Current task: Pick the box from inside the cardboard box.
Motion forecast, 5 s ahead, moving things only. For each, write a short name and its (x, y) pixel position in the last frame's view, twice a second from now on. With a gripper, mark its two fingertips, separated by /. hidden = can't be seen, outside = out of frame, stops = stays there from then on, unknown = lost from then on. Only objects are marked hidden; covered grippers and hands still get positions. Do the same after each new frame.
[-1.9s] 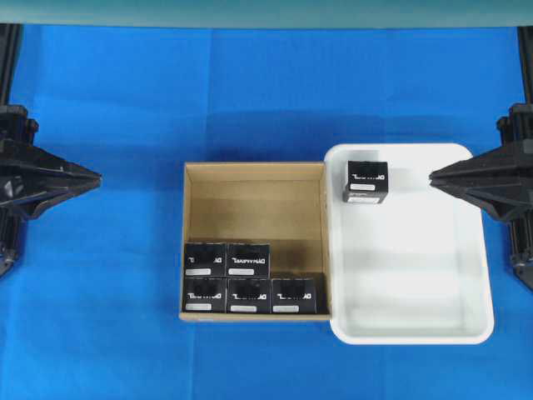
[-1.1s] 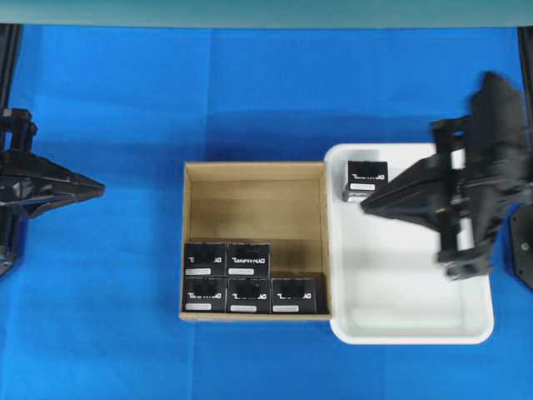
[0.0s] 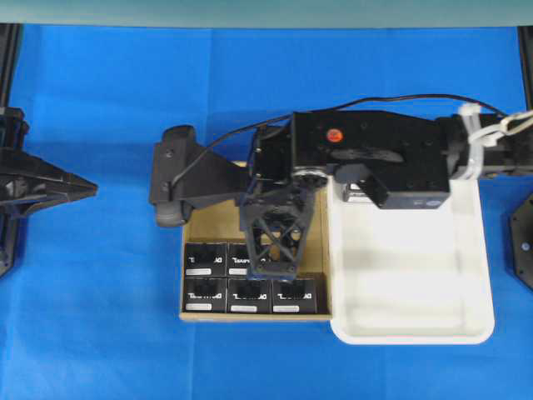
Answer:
small black box with white label: (248, 260) (248, 260) (248, 260) (248, 260) (248, 260) (248, 260) (249, 254) (248, 239) (246, 225) stops
robot's left gripper: (77, 177)/(77, 177) (74, 178)/(74, 178) (62, 177)/(62, 177) stops
robot's right gripper: (252, 229)/(252, 228) (241, 233)/(240, 230) (243, 269)/(236, 208) (233, 271)/(234, 212) (242, 283)/(246, 228) (241, 284)/(244, 229) (242, 279)/(245, 225) (242, 259)/(245, 206) (239, 240)/(244, 188) (236, 239)/(238, 184) (222, 199)/(224, 135)

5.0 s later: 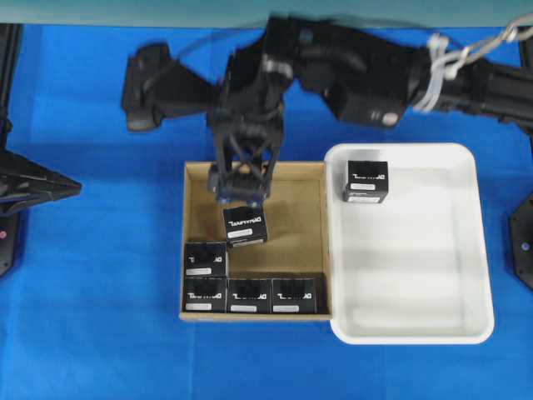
small black box with white label: (246, 225) (246, 225) (246, 225) (246, 225) (246, 225) (246, 225) (246, 225) (246, 225) (246, 225) (247, 225) (253, 213)
robot's right gripper: (221, 201)/(224, 137) (209, 183)/(210, 112) (219, 196)/(218, 126) (237, 230)/(228, 169) (244, 242)/(236, 186) (244, 243)/(235, 189) (244, 255)/(235, 202) (244, 257)/(236, 205) (246, 258)/(237, 206) (240, 248)/(237, 215) (245, 237)/(242, 201)

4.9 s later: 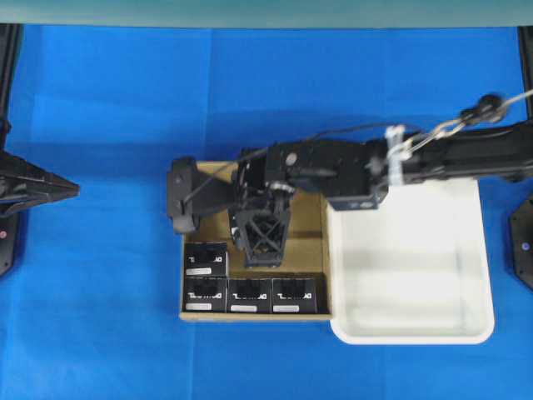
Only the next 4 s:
small black box with white label: (251, 222) (268, 167) (326, 142) (382, 127) (424, 160) (427, 183) (413, 183) stops
robot's right gripper: (245, 244)/(242, 209) (264, 193)/(262, 152) (281, 171)/(277, 125) (389, 160)/(390, 116) (424, 187)/(423, 149) (420, 208)/(419, 173) (405, 204)/(405, 170) (405, 204)/(405, 166) (406, 204)/(408, 152)

